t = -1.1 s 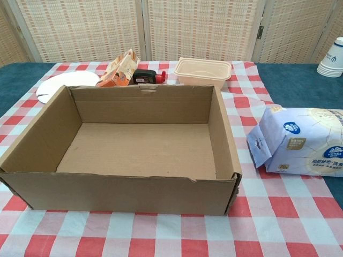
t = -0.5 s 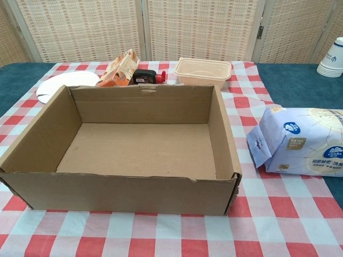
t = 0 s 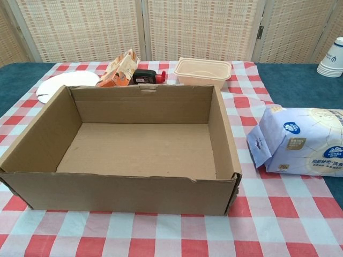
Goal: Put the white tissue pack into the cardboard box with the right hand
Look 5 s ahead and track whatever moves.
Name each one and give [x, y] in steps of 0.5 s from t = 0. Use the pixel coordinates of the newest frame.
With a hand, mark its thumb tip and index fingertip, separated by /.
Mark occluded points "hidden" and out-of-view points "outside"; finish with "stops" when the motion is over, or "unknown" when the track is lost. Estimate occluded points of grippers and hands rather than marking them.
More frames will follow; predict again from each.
white and lavender tissue pack: [323, 141] [323, 141] [323, 141] [323, 141] [323, 141] [323, 141] [321, 142] [336, 117] [317, 62] [229, 58] [153, 84]
right robot hand: outside outside [342, 126]/[327, 74] [342, 138]/[316, 87] [341, 151]/[298, 102] [332, 155]/[289, 107] [328, 155]/[299, 111] [340, 130]/[318, 84] [325, 76]/[301, 20] [234, 70]/[205, 15] [157, 95]/[127, 42]

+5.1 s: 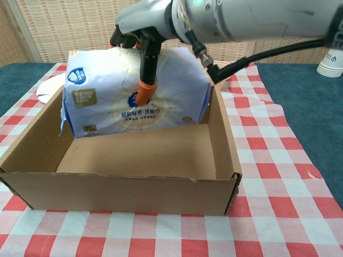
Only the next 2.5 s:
white and lavender tissue pack: [137, 91] [140, 117] [132, 141] stops
right robot hand: [140, 103]/[111, 50] [146, 126]/[116, 78] [159, 105]/[124, 51] [302, 72]/[259, 6] outside outside

